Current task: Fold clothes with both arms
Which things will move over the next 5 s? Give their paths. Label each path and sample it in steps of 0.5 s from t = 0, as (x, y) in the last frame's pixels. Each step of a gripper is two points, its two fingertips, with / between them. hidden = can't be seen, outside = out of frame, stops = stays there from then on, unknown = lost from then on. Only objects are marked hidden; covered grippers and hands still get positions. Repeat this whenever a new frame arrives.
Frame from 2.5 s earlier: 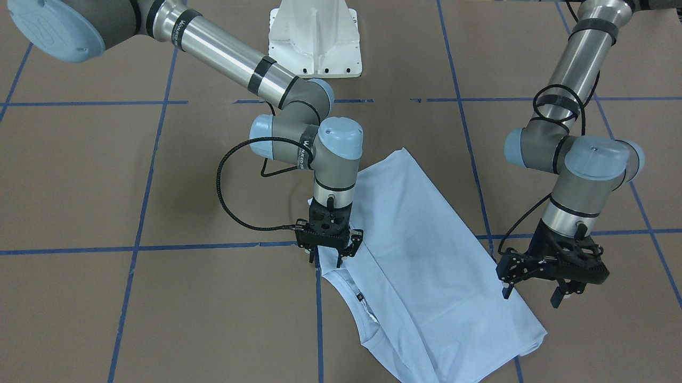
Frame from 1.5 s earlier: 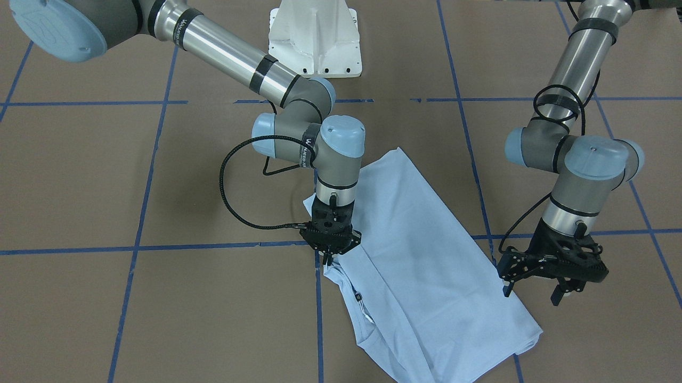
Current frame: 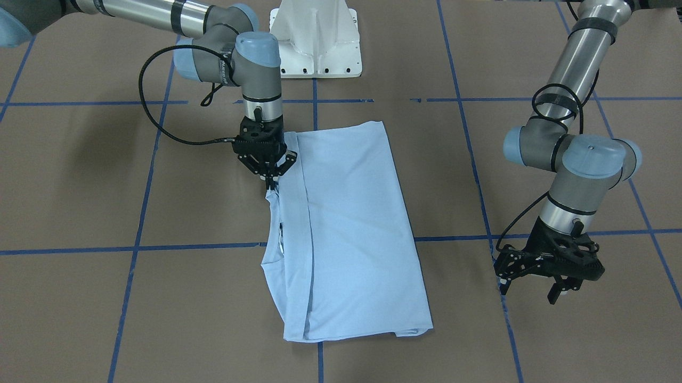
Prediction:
light blue shirt: (345, 235) (326, 222) (324, 221) stops
robot's left gripper: (548, 301)/(503, 292) (546, 301)/(502, 292) (546, 301)/(501, 292) (543, 300)/(499, 291) (539, 298)/(496, 289) (539, 298)/(495, 289) (538, 297)/(495, 289) (538, 297)/(495, 289) (538, 297)/(495, 289) (535, 296)/(493, 288) (533, 295)/(490, 288)
robot's right gripper: (262, 177)/(260, 177) (261, 169)/(250, 169) (285, 142)/(249, 146) (289, 121)/(256, 128) (280, 127)/(263, 131) (280, 125)/(266, 129) (283, 122)/(269, 126) (281, 122)/(272, 124) (276, 123)/(276, 123) (270, 125)/(269, 125) (245, 123)/(245, 123)

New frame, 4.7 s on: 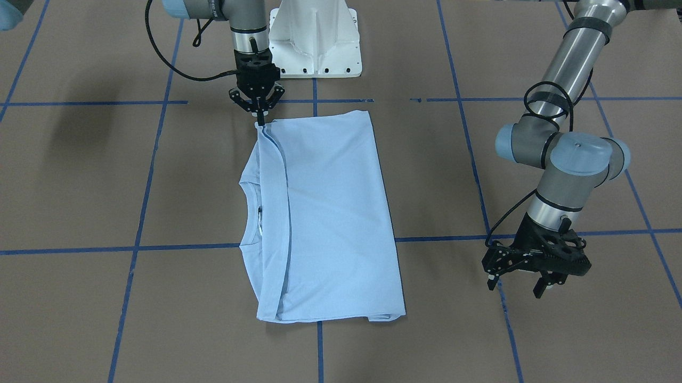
robot's left gripper: (534, 296)/(491, 288) (533, 295)/(490, 287) (529, 293)/(487, 286) (526, 292)/(484, 284) (522, 291)/(480, 283) stops
robot's right gripper: (262, 125)/(262, 125) (243, 122)/(243, 122) (248, 119)/(239, 119) (264, 120)/(230, 120) (268, 131)/(234, 134) (260, 136)/(250, 137) (259, 137)/(250, 138) (258, 137)/(252, 138) (258, 137)/(252, 138) (255, 137)/(254, 138) (245, 137)/(245, 138)

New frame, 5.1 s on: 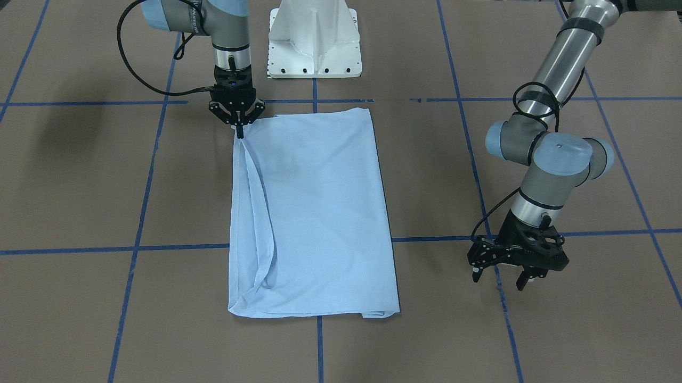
robot's left gripper: (517, 288)/(476, 280) (515, 287)/(474, 279) (511, 285)/(470, 277) (475, 243)/(439, 233) (418, 155)/(390, 146) (382, 117)/(363, 113) (372, 112)/(357, 110) (370, 112)/(354, 110) (363, 110)/(348, 109) stops
robot's right gripper: (242, 137)/(242, 138) (235, 137)/(233, 137) (251, 130)/(228, 130) (264, 119)/(228, 123) (253, 121)/(224, 123) stops

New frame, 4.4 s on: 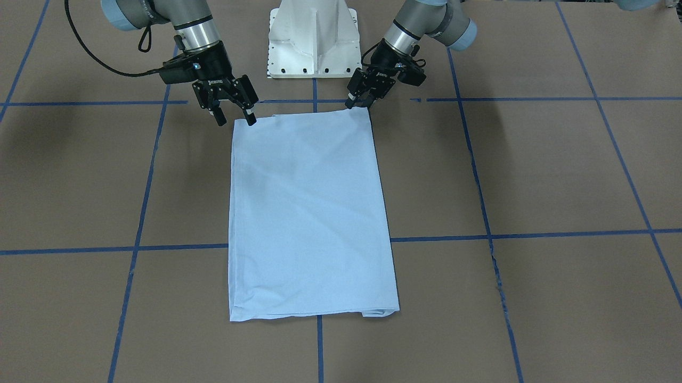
robot's right gripper: (252, 125)/(225, 126) (252, 126)/(224, 126) (252, 127)/(224, 127) (252, 127)/(224, 127) (254, 126)/(231, 123) (264, 124)/(244, 117) (274, 130)/(255, 122) (273, 136)/(255, 128) stops

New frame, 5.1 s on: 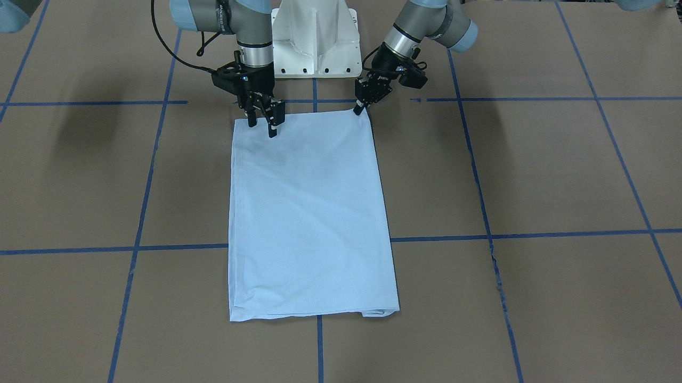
light blue shirt: (311, 216) (311, 216) (311, 216) (311, 216) (312, 216) (313, 206) (314, 179) (315, 151) (317, 166) (318, 187) (319, 197)
robot's left gripper: (357, 115)/(356, 115) (356, 115)/(355, 115) (357, 115)/(355, 115) (356, 115)/(355, 115) (356, 114)/(355, 114) (351, 97)/(350, 97) (353, 45)/(352, 45) (363, 45)/(362, 45) (365, 107)/(364, 107) (373, 142)/(371, 142) (378, 185)/(376, 186)
robot's right gripper: (273, 137)/(254, 127) (272, 138)/(253, 129) (271, 140)/(254, 130) (272, 140)/(263, 135) (269, 139)/(268, 138) (274, 127)/(273, 127) (271, 83)/(270, 82) (268, 75)/(267, 75) (273, 118)/(271, 117) (284, 172)/(283, 171) (290, 207)/(289, 206)

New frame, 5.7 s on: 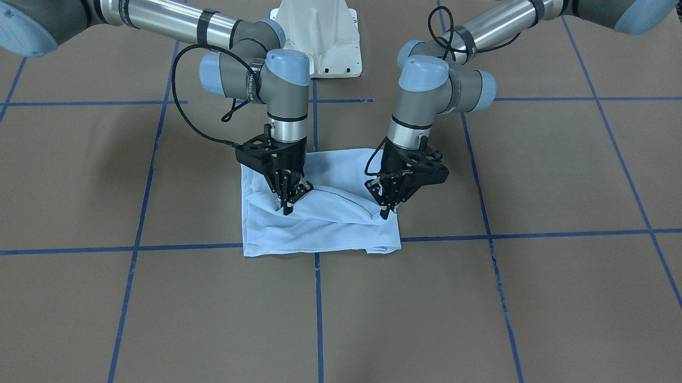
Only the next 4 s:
robot's left gripper: (386, 218)/(384, 218) (386, 218)/(383, 218) (393, 202)/(367, 201) (401, 194)/(366, 191) (402, 194)/(367, 191) (402, 194)/(367, 191) (402, 194)/(367, 191) (402, 193)/(367, 191) (401, 207)/(367, 207)
robot's right gripper: (287, 213)/(286, 213) (283, 221)/(279, 218) (297, 216)/(273, 209) (316, 183)/(279, 178) (313, 189)/(276, 186) (302, 219)/(265, 214) (265, 274)/(222, 268) (277, 278)/(232, 275) (280, 267)/(235, 265)

